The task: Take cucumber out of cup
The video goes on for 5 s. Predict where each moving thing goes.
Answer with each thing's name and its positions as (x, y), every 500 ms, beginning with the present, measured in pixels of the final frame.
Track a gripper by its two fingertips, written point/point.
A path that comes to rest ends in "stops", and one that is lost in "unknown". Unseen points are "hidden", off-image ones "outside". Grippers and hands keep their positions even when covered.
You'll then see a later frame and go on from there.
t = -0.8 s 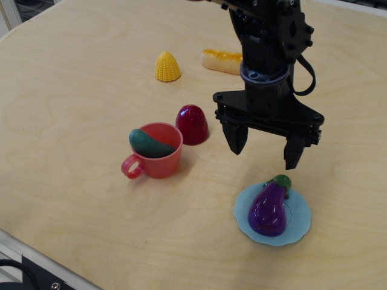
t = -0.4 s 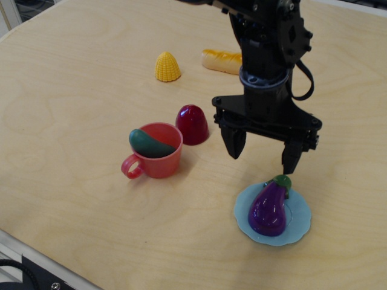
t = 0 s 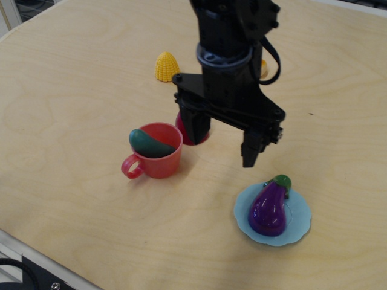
green toy cucumber: (151, 146) (151, 146) (151, 146) (150, 147) (149, 149) (148, 143) (162, 97) (194, 76) (193, 73) hidden hidden
black robot gripper: (197, 144)/(248, 167) (161, 136)/(206, 158) (126, 128)/(164, 150) (116, 131)/(147, 150) (122, 142)/(147, 157) (125, 143)/(146, 156) (137, 97)/(161, 109) (171, 76)/(195, 86) (172, 73)/(195, 81) (160, 78)/(183, 87) (145, 88)/(173, 100)

